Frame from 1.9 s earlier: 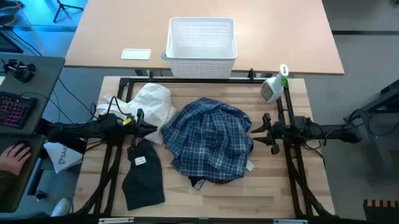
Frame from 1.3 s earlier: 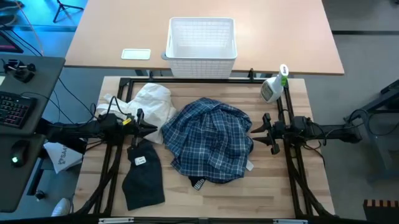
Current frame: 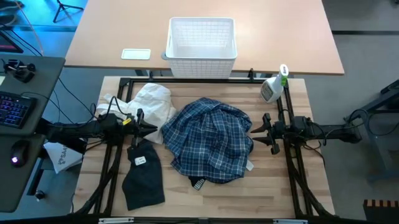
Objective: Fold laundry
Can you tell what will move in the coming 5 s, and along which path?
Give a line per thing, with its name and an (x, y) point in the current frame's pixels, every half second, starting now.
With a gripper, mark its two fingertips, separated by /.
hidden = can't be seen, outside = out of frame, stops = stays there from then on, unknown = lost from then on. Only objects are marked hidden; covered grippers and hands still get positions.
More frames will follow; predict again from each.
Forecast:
robot's left gripper: (158, 129)/(157, 130) (157, 129)/(157, 130) (157, 127)/(156, 129) (157, 127)/(157, 128) (154, 116)/(154, 117) (156, 109)/(156, 109) (181, 108)/(181, 108) (195, 87)/(196, 92) (210, 95)/(213, 103) (211, 102)/(213, 109) (217, 99)/(217, 99)
robot's right gripper: (252, 138)/(250, 133) (252, 138)/(250, 133) (269, 110)/(265, 108) (254, 96)/(254, 94) (239, 111)/(243, 108) (241, 115)/(247, 111) (236, 112)/(237, 112) (233, 91)/(233, 91) (245, 121)/(247, 119) (250, 117)/(254, 116) (243, 125)/(246, 123)

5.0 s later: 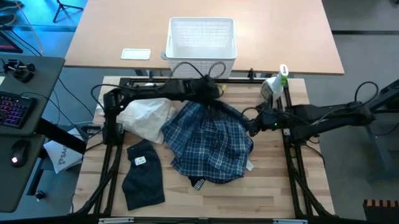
blue plaid shirt: (208, 138) (204, 126) (199, 111) (195, 102) (192, 95) (210, 90) (216, 102) (205, 125) (203, 129) stops
robot's left gripper: (217, 99)/(217, 99) (206, 59)/(206, 59) (190, 34)/(190, 34) (187, 31)/(187, 31) (187, 31)/(187, 31) (154, 51)/(154, 51) (144, 76)/(144, 76) (148, 111)/(149, 112) (159, 90)/(162, 99) (191, 89)/(193, 100) (193, 96)/(193, 96)
robot's right gripper: (243, 125)/(246, 123) (245, 121)/(248, 119) (241, 113)/(243, 109) (220, 140)/(222, 131) (213, 120)/(214, 118) (256, 61)/(256, 61) (252, 48)/(252, 48) (218, 83)/(218, 83) (223, 88)/(223, 88) (225, 92)/(225, 92) (224, 92)/(224, 91)

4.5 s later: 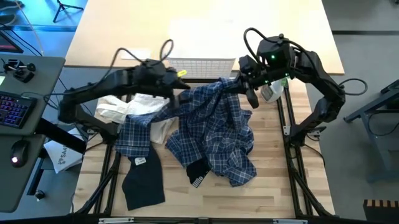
blue plaid shirt: (203, 129) (200, 128) (197, 128) (195, 128) (193, 127) (194, 104) (208, 101) (221, 114) (232, 129) (243, 144) (230, 146)
robot's left gripper: (191, 89)/(193, 100) (193, 96)/(193, 96) (177, 78)/(177, 78) (175, 73)/(175, 73) (176, 72)/(176, 72) (139, 41)/(139, 41) (117, 60)/(117, 60) (125, 62)/(125, 62) (171, 80)/(171, 80) (84, 125)/(84, 125) (169, 70)/(169, 70)
robot's right gripper: (225, 92)/(225, 92) (224, 92)/(224, 91) (252, 85)/(255, 77) (233, 132)/(237, 127) (220, 131)/(222, 130) (253, 93)/(253, 93) (319, 104)/(319, 104) (316, 52)/(316, 52) (277, 87)/(277, 87) outside (285, 55)/(285, 55)

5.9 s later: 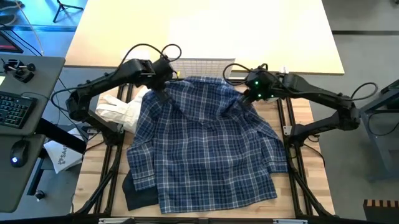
robot's left gripper: (161, 85)/(162, 86) (157, 78)/(159, 81) (154, 77)/(156, 80) (154, 77)/(157, 80) (154, 77)/(157, 80) (158, 72)/(159, 76) (160, 69)/(162, 72) (160, 73)/(163, 75) (163, 77)/(165, 79) (163, 78)/(166, 80) (166, 77)/(169, 79)
robot's right gripper: (241, 95)/(241, 95) (237, 91)/(237, 91) (236, 90)/(236, 90) (236, 90)/(236, 90) (238, 91)/(238, 91) (248, 77)/(253, 74) (247, 108)/(251, 104) (264, 129)/(269, 128) (270, 126)/(270, 126) (256, 108)/(256, 108) (230, 150)/(231, 149)

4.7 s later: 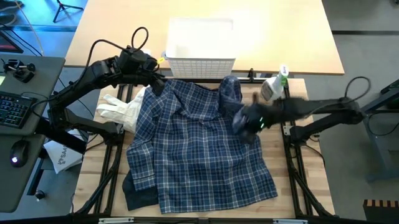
blue plaid shirt: (199, 148) (199, 148) (199, 148) (199, 148) (199, 148) (201, 146) (205, 142) stops
robot's left gripper: (165, 77)/(167, 80) (168, 78)/(170, 80) (171, 83)/(173, 86) (172, 87)/(174, 89) (172, 88)/(174, 91) (176, 89)/(178, 92) (190, 94)/(192, 97) (164, 86)/(167, 88) (160, 76)/(168, 80) (165, 85)/(168, 87) (153, 74)/(153, 74)
robot's right gripper: (238, 132)/(238, 132) (229, 154)/(231, 151) (251, 130)/(255, 128) (245, 123)/(252, 123) (243, 126)/(244, 125) (259, 96)/(259, 96) (353, 19)/(353, 19) (321, 44)/(321, 43) (291, 55)/(291, 55) (291, 56)/(291, 56) (286, 68)/(286, 68)

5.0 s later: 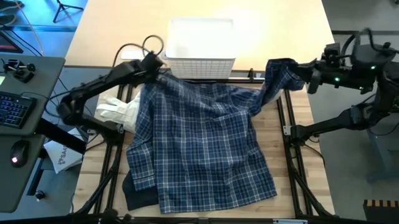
blue plaid shirt: (204, 142) (204, 144) (204, 144) (203, 144) (201, 145) (199, 146) (197, 148) stops
robot's left gripper: (153, 74)/(153, 74) (146, 92)/(146, 92) (155, 75)/(159, 78) (194, 104)/(196, 106) (191, 98)/(193, 100) (195, 88)/(196, 90) (184, 80)/(185, 82) (182, 91)/(183, 93) (189, 86)/(190, 89) (174, 74)/(175, 77) (171, 80)/(172, 83)
robot's right gripper: (286, 68)/(286, 68) (285, 76)/(285, 76) (282, 79)/(282, 79) (271, 81)/(271, 81) (264, 91)/(264, 91) (230, 107)/(230, 107) (203, 120)/(203, 120) (237, 157)/(237, 157) (203, 143)/(203, 143) (191, 146)/(191, 146) (206, 147)/(212, 141)

